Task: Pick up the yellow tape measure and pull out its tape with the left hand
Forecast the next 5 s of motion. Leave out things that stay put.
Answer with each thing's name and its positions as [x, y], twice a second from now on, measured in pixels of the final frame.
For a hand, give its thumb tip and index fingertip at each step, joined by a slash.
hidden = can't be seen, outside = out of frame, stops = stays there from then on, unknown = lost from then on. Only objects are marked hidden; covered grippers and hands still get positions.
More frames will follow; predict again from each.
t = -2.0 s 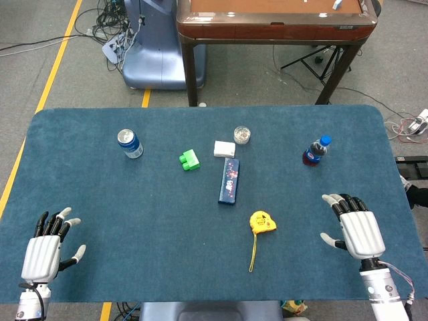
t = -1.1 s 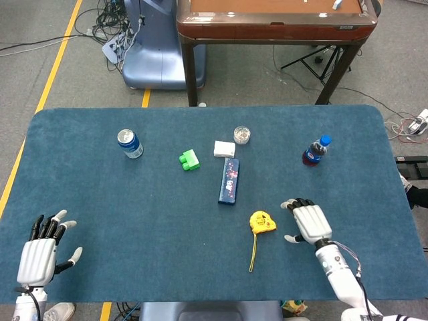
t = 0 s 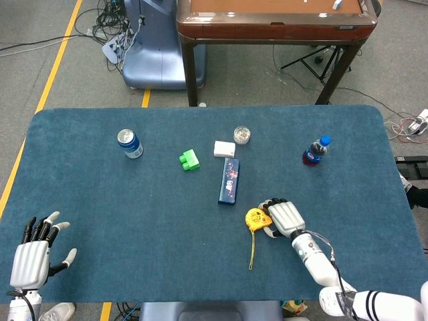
yellow tape measure: [257, 219] [247, 217] [229, 220] [221, 224] [221, 224] [227, 228] [247, 230] [255, 231] [255, 231] [253, 230] [243, 219]
left robot hand: [75, 249]/[69, 224] [76, 249]/[70, 224] [72, 250]/[66, 225] [74, 250]/[68, 225] [73, 251]/[66, 225] [72, 251]/[66, 226] [76, 251]/[70, 225] [77, 251]/[71, 226] [76, 251]/[70, 226] [76, 251]/[70, 226] [86, 240]/[82, 213]
right robot hand: [264, 228]/[259, 207] [255, 221]/[246, 203] [231, 226]/[221, 207] [233, 235]/[218, 207] [224, 238]/[210, 209] [226, 238]/[216, 216] [245, 239]/[236, 217] [257, 245]/[244, 213] [258, 244]/[248, 215] [256, 241]/[248, 215] [246, 230]/[238, 204]

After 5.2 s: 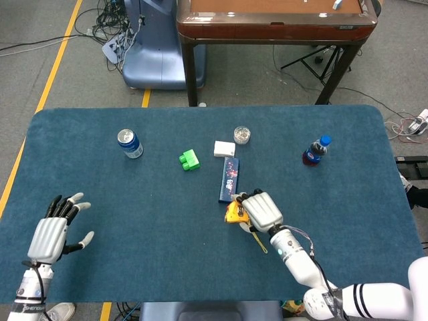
yellow tape measure: [237, 213] [212, 203] [192, 198] [184, 197] [179, 196] [175, 196] [174, 197] [175, 197] [176, 197] stops
left robot hand: [93, 232]/[90, 204] [118, 212]/[111, 174] [138, 206]/[129, 167] [154, 206]/[146, 167] [161, 207]/[153, 169] [165, 206]/[157, 168] [165, 205]/[156, 167] [161, 203]/[151, 166] [155, 200]/[144, 164] [149, 199]/[142, 170] [144, 197]/[141, 177]
right robot hand: [240, 223]/[232, 197] [215, 214]/[209, 187] [195, 209]/[190, 182] [187, 208]/[182, 181] [182, 207]/[178, 180] [177, 208]/[174, 181] [176, 209]/[173, 182] [177, 209]/[174, 182] [178, 208]/[175, 181] stops

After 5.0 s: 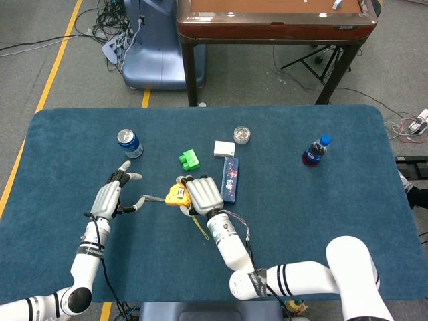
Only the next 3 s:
yellow tape measure: [178, 195] [179, 194] [179, 193] [181, 191] [189, 192] [214, 195] [245, 203]
left robot hand: [144, 197]/[141, 177] [143, 195]/[144, 187] [143, 195]/[143, 192] [140, 194]/[140, 191] [136, 193]/[137, 191] [130, 195]/[130, 193] [122, 199]/[122, 195]
right robot hand: [181, 206]/[177, 179] [181, 205]/[178, 178] [181, 203]/[178, 177] [184, 203]/[181, 176] [191, 203]/[187, 176] [217, 206]/[213, 179] [247, 214]/[244, 187]

